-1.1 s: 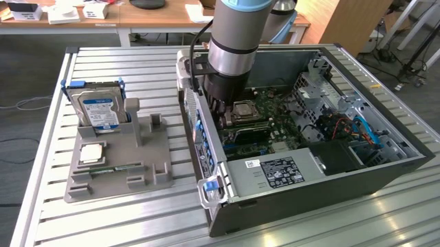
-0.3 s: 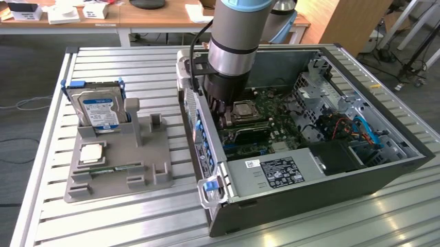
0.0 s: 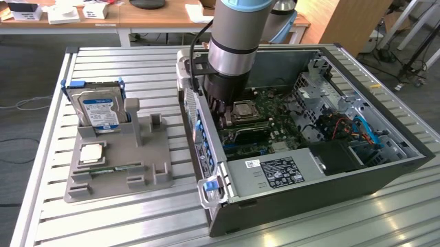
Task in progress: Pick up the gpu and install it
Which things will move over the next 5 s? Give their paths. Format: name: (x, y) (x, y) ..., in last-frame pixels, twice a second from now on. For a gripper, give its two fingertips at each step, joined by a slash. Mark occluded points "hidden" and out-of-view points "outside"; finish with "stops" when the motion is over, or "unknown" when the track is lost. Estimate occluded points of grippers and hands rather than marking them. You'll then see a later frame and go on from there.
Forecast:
robot gripper: (218, 128)/(218, 122) (218, 127)/(218, 121) (218, 126)/(218, 121) (218, 127)/(218, 121) (218, 127)/(218, 122) (219, 128)/(220, 122) (221, 127)/(222, 122) (224, 127)/(224, 122) (226, 127)/(226, 122) (228, 127)/(228, 121) (229, 127)/(230, 121)

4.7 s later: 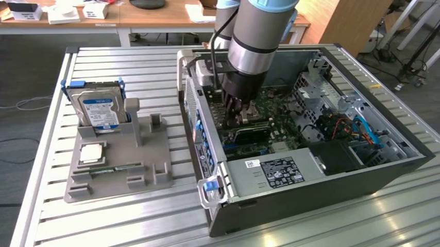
robot gripper: (228, 127)/(229, 121) (230, 127)/(231, 121) (233, 127)/(234, 121) (236, 126)/(236, 121) (238, 126)/(239, 120) (241, 126)/(242, 120) (242, 125)/(243, 119) (243, 124)/(244, 118) (244, 120)/(245, 115) (244, 117)/(245, 112) (245, 115)/(245, 110)

